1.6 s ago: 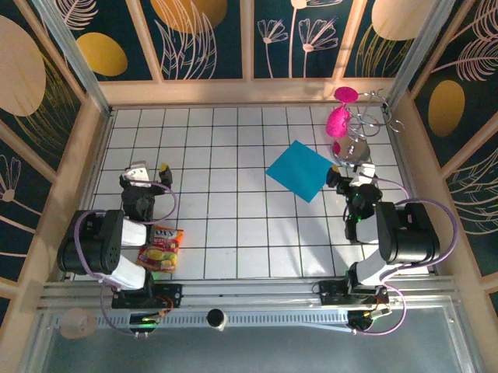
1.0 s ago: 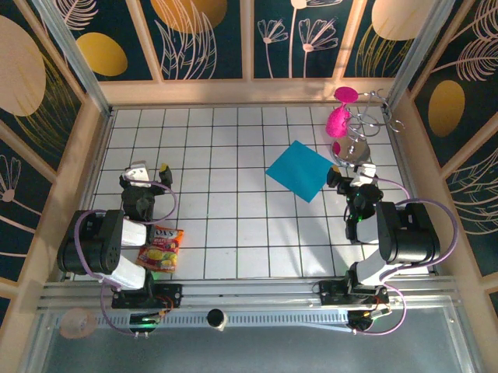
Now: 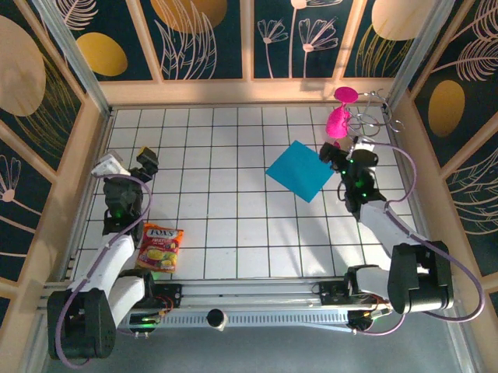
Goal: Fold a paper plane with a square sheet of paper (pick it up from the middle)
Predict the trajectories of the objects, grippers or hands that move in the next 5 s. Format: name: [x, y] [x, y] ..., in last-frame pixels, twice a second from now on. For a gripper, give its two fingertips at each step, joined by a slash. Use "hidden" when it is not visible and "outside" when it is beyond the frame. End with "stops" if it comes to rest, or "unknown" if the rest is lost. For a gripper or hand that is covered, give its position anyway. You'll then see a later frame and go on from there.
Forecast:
blue square paper sheet: [301, 171] [296, 173] [291, 174] [286, 176] [272, 188] [258, 201] [252, 206] [252, 205] [250, 204] [247, 200] [245, 192]
robot's left gripper: [120, 161]/[143, 147] [163, 178]/[177, 165] [183, 179]/[199, 168] [199, 182]/[215, 172] [202, 187]/[216, 178] [226, 198]/[243, 191] [232, 202]/[252, 194] [233, 206]/[253, 198] [233, 206]/[253, 197] [233, 207]/[247, 201] [237, 197]/[242, 195]
robot's right gripper: [329, 144]/[352, 153] [290, 159]/[307, 168] [285, 157]/[302, 166] [266, 167]/[283, 172] [235, 190]/[250, 193] [263, 190]/[275, 197] [264, 197]/[274, 202] [264, 198]/[274, 204] [262, 199]/[270, 204] [253, 201]/[257, 205] [273, 177]/[279, 182]

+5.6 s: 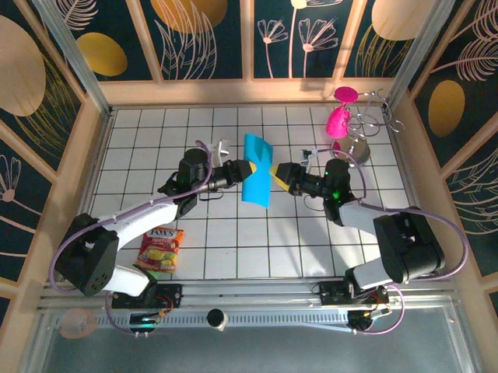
blue square paper sheet: [257, 170] [259, 173] [261, 174] [273, 167] [269, 179] [257, 192] [251, 195] stops
robot's left gripper: [252, 169]/[255, 167] [252, 172]/[254, 170] [249, 175]/[253, 172] [227, 178]/[244, 170] [221, 186]/[239, 177] [226, 196]/[240, 186] [231, 201]/[244, 192] [232, 200]/[243, 194] [233, 200]/[241, 196] stops
robot's right gripper: [270, 170]/[274, 177] [269, 173]/[270, 177] [272, 173]/[272, 174] [286, 157]/[286, 157] [261, 169]/[261, 169] [253, 187]/[253, 187] [253, 189]/[253, 189] [249, 187]/[249, 187] [251, 189]/[251, 189] [266, 169]/[272, 172] [274, 171]/[280, 175]

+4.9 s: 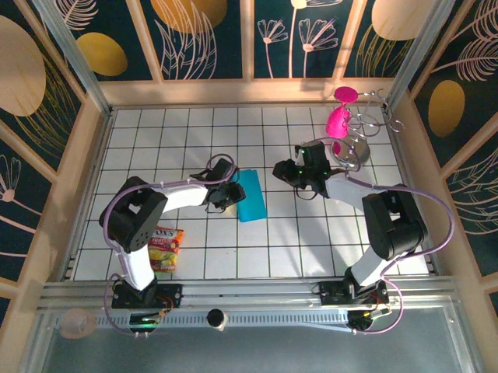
robot's right gripper: [274, 171]/[280, 174] [273, 176]/[279, 179] [271, 176]/[278, 179] [269, 177]/[275, 180] [264, 179]/[269, 182] [255, 187]/[257, 188] [256, 190]/[258, 191] [256, 189]/[257, 190] [256, 190]/[258, 191] [258, 193]/[259, 193] [256, 196]/[257, 196]

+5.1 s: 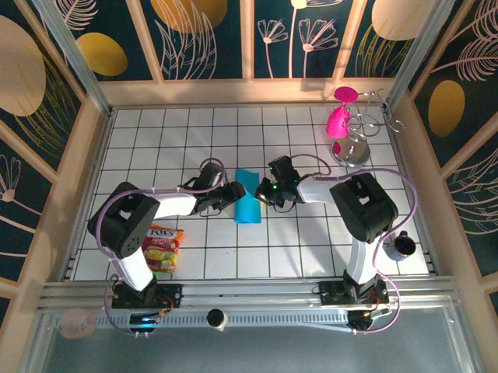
robot's right gripper: [256, 197]/[257, 197] [256, 197]/[257, 198] [258, 181]/[261, 184] [264, 180]/[267, 183] [259, 186]/[262, 187] [251, 195]/[253, 196] [252, 196]/[253, 197] [252, 196]/[253, 197] [256, 187]/[258, 188] [257, 188]/[258, 189] [256, 197]/[257, 197]

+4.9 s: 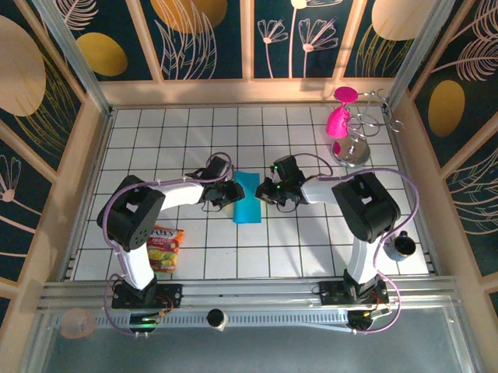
robot's left gripper: [232, 201]/[241, 198] [232, 200]/[241, 197] [231, 179]/[239, 177] [247, 193]/[249, 193] [245, 198]/[247, 198] [234, 200]/[236, 200] [229, 192]/[231, 191] [239, 198]/[241, 197] [221, 194]/[224, 194] [242, 187]/[244, 186] [231, 188]/[233, 187]

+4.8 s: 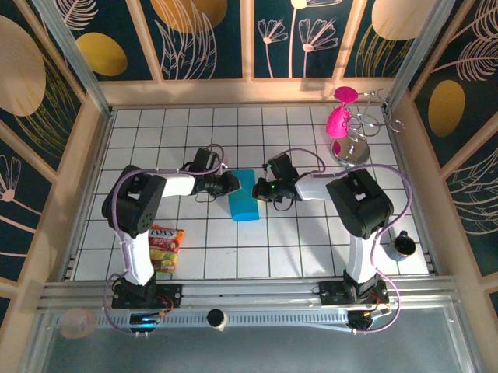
robot's left gripper: [236, 188]/[238, 187] [220, 185]/[222, 184] [239, 182]/[241, 181] [227, 177]/[229, 176] [224, 170]/[226, 169] [234, 175]/[236, 174] [216, 165]/[219, 164] [235, 184]/[238, 183] [235, 207]/[237, 207] [223, 209]/[225, 208] [239, 213]/[241, 212]

